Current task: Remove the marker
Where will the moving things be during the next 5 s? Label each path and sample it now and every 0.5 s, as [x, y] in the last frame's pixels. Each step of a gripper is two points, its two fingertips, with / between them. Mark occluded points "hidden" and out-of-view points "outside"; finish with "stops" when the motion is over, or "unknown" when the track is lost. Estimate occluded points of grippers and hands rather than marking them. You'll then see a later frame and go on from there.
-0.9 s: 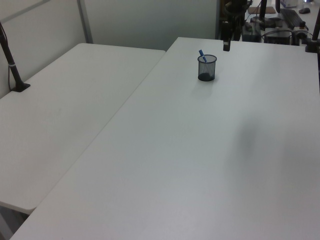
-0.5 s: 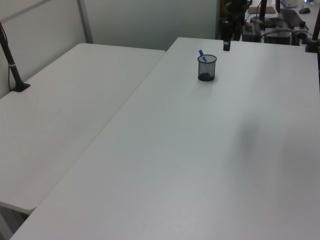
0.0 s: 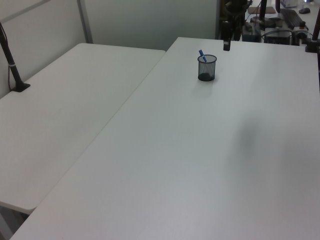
blue and white marker: [206, 64] [206, 64] [206, 64] [206, 64] [206, 64] [206, 64] [206, 63] [203, 48] [202, 43] [206, 70] [208, 101]
gripper: [236, 40]/[227, 50] [233, 30]/[221, 38] [222, 27]/[209, 33] [214, 37]/[202, 44] [208, 44]/[197, 50] [202, 52]/[197, 55] [200, 53]/[197, 54] [197, 36]/[194, 37] [192, 26]/[190, 27] [192, 60]/[190, 63] [193, 95]/[191, 98]

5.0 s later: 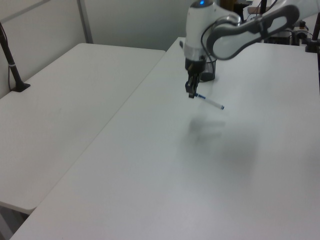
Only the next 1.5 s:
blue and white marker: [208, 101] [199, 114] [191, 125] [185, 133]
gripper: [193, 94]/[191, 97] [187, 99]/[185, 102] [193, 77]/[185, 88] [220, 47]/[211, 60]

